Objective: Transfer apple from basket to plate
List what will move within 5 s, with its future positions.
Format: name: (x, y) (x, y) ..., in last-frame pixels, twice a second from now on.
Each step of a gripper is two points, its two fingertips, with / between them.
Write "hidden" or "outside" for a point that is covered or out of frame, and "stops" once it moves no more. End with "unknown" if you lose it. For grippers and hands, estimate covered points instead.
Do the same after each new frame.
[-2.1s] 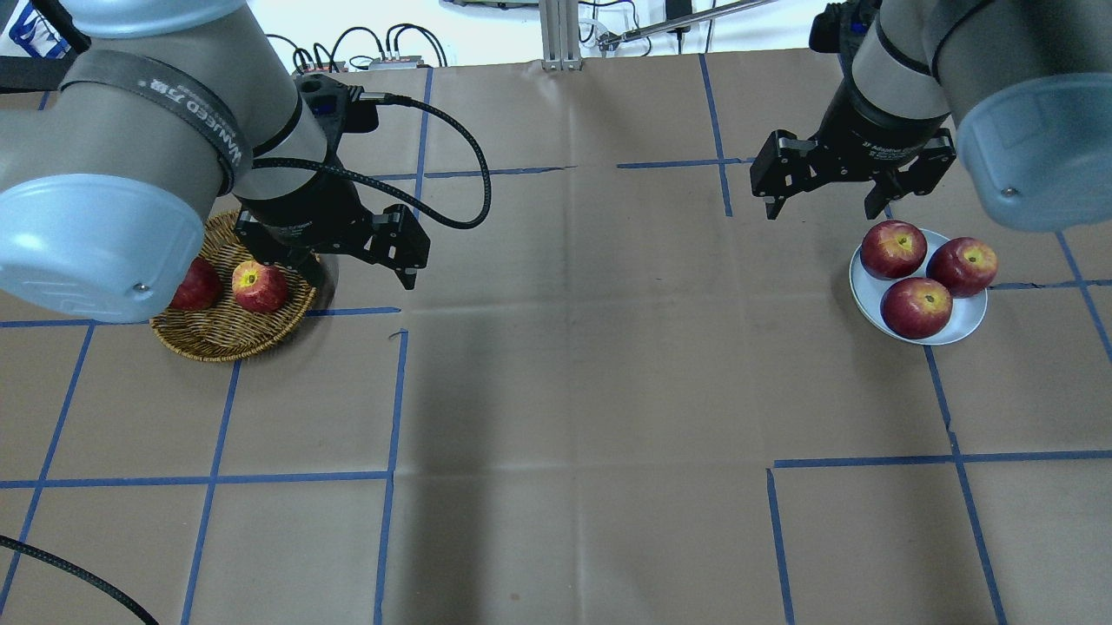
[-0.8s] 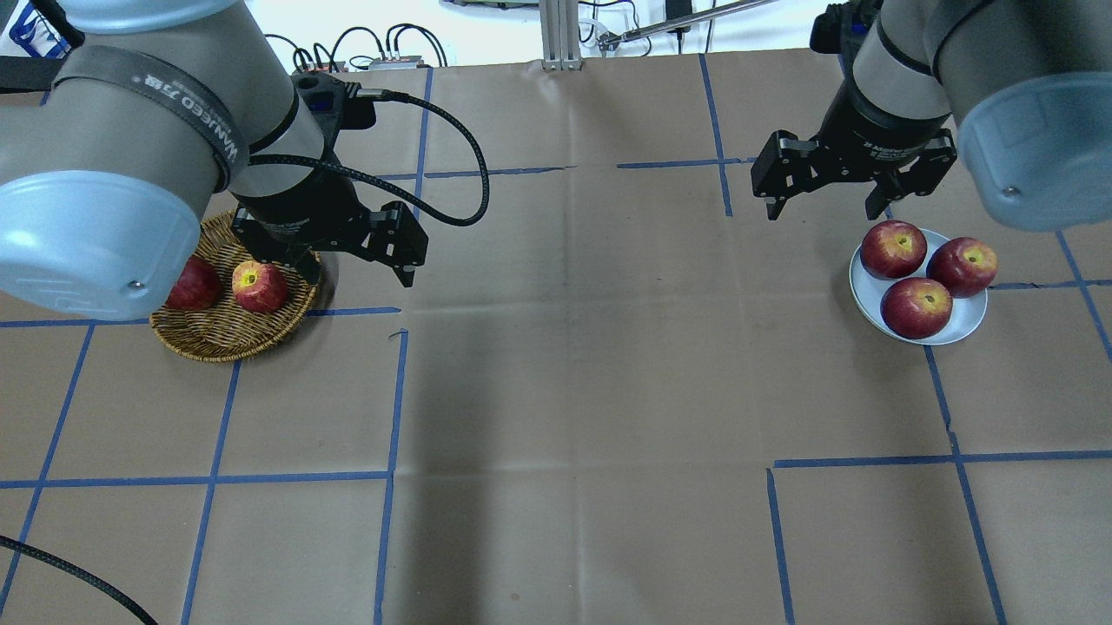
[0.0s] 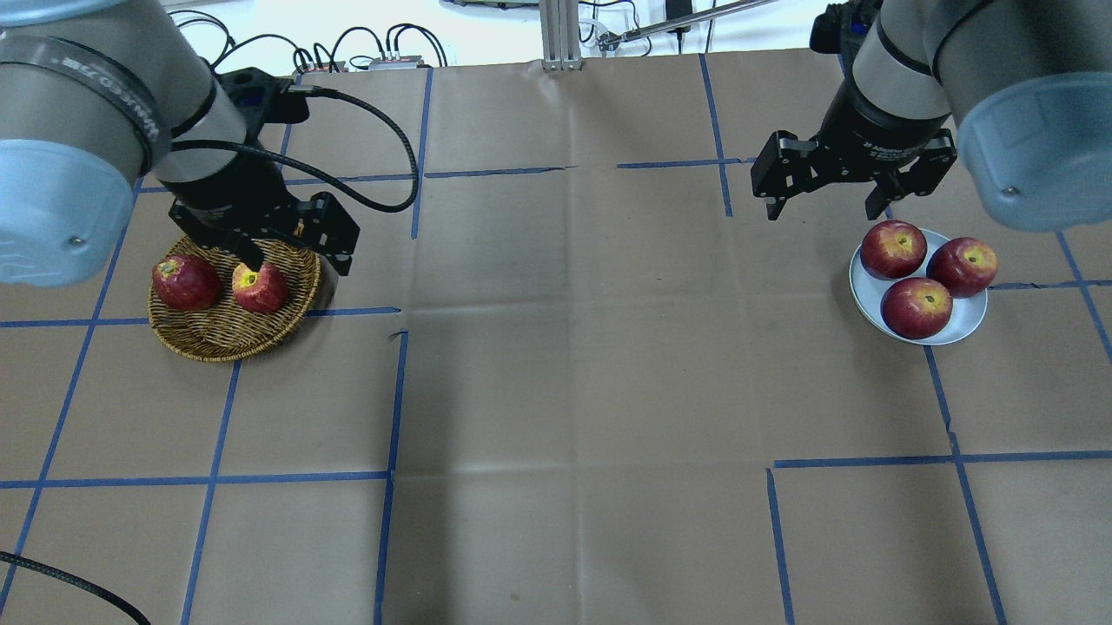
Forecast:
red and yellow apple: (259, 286) (259, 286) (259, 286) (254, 282) (252, 277) (288, 256) (387, 269) (473, 292) (534, 294) (559, 288) (566, 289)
robot's left gripper: (225, 254)/(302, 257) (200, 242)/(263, 248) (214, 272)/(271, 274) (230, 293)/(283, 292) (239, 281)/(272, 280) (274, 259)/(309, 258) (383, 274)/(420, 270) (465, 300)/(502, 295) (522, 295)/(557, 291) (549, 292)/(583, 289) (554, 298)/(587, 295)

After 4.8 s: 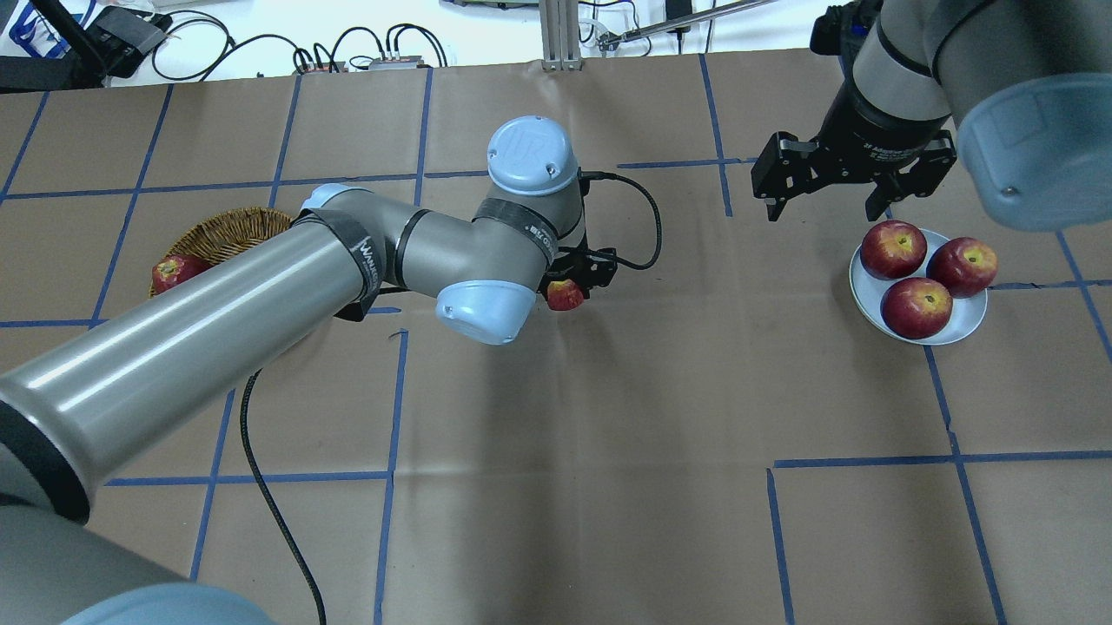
robot's left gripper: (552, 295)/(586, 292) (552, 299)/(589, 296) (528, 278)/(592, 272) (483, 245)/(553, 235) (366, 217)/(450, 208) (286, 231)/(381, 220) (281, 232)/(377, 221) (281, 229)/(377, 217) (280, 231)/(376, 224) (275, 227)/(370, 227) (259, 226)/(355, 231)
robot's right gripper: (776, 211)/(866, 212) (776, 211)/(866, 212) (776, 211)/(867, 212) (776, 210)/(867, 211) (775, 210)/(866, 211) (767, 211)/(857, 213) (664, 215)/(745, 217) (559, 234)/(629, 238) (542, 256)/(604, 259) (541, 282)/(600, 283) (556, 294)/(592, 294)

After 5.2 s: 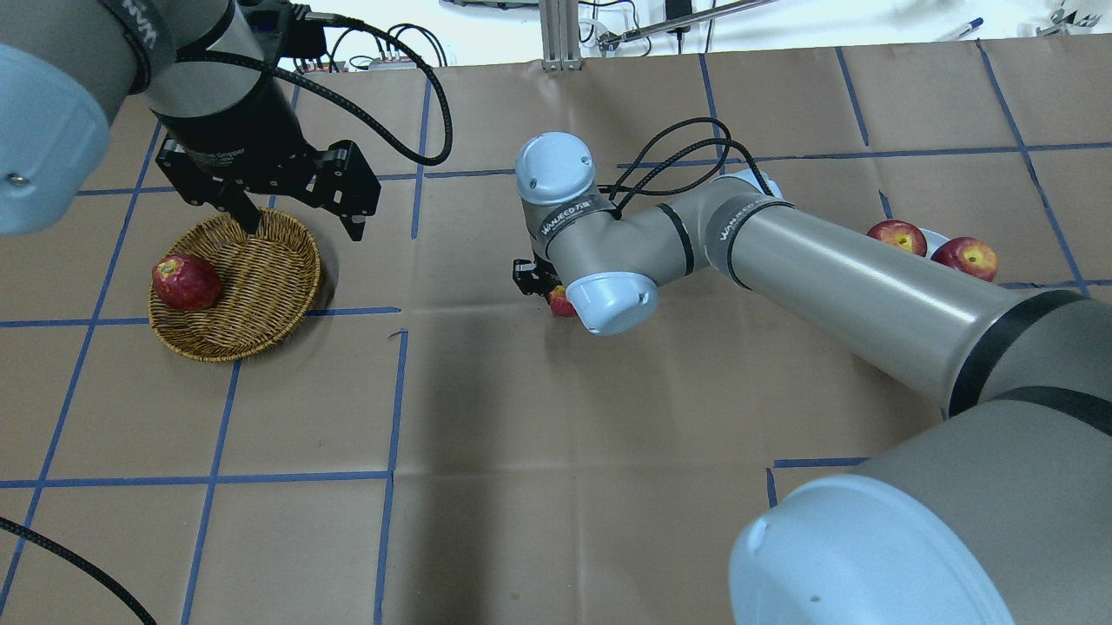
red and yellow apple: (570, 293) (704, 227) (883, 226) (951, 237) (955, 248) stops
robot's right gripper: (562, 280)/(596, 281) (682, 227)/(720, 226) (856, 230)/(895, 226) (933, 244)/(970, 237) (931, 259)/(966, 252) (929, 265)/(973, 257) (932, 244)/(1001, 232) (901, 202)/(979, 189) (815, 184)/(904, 178) (775, 198)/(870, 193) (770, 227)/(862, 222)

